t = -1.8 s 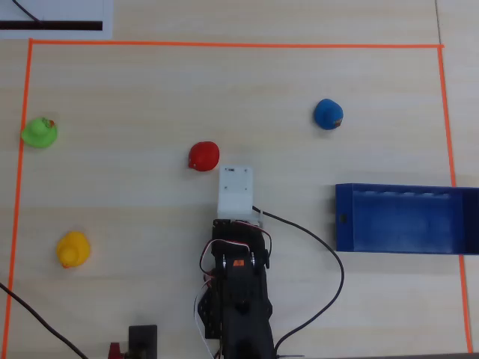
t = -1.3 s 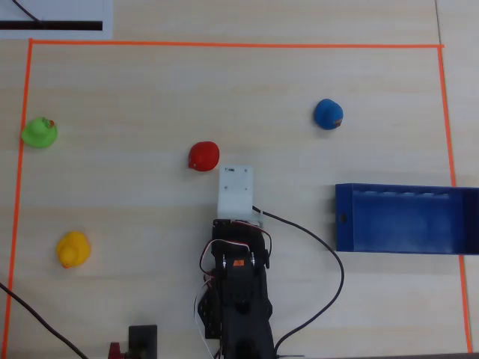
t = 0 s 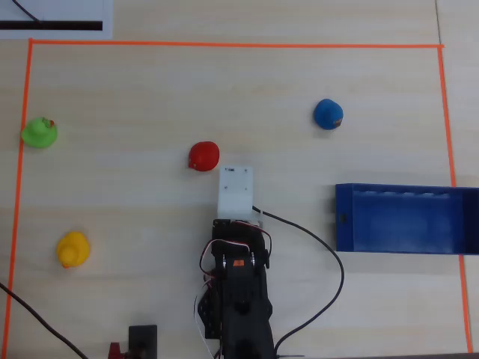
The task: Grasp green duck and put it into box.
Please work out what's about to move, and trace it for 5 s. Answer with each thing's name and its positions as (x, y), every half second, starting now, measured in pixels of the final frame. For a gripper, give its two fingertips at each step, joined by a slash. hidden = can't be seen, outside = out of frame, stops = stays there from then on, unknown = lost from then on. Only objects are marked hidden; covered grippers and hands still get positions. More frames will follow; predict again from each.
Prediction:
green rubber duck: (40, 132) (40, 132) (40, 132) (40, 132) (40, 132) (40, 132) (40, 132) (43, 129) (45, 126) (48, 123) (92, 95)
gripper: (234, 223)/(233, 223) (234, 223)/(233, 223) (234, 223)/(234, 223) (215, 192)/(210, 192) (117, 128)/(85, 132) (83, 121)/(41, 134) (63, 116)/(17, 129) (67, 117)/(26, 129) (59, 114)/(25, 125) (52, 112)/(45, 116) (88, 88)/(82, 89)

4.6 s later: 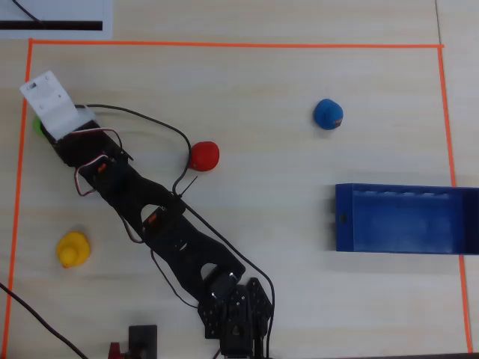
green rubber duck: (49, 123) (103, 88) (266, 84) (392, 129) hidden (432, 224) hidden hidden (439, 237) stops
gripper: (52, 112)/(47, 115) (107, 80)/(101, 81) (273, 81)/(269, 77) (448, 188)/(447, 182) (474, 220)/(474, 215) (452, 228)/(452, 222) (433, 235)/(431, 224) (437, 232)/(433, 214) (401, 172)/(401, 172) (234, 172)/(234, 172) (230, 205)/(230, 205)

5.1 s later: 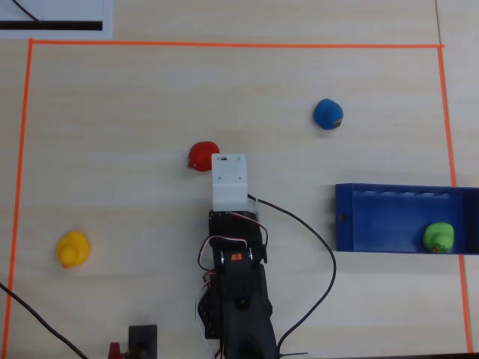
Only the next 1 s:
gripper: (230, 206)/(230, 206) (231, 225)/(231, 225) (231, 224)/(230, 224)

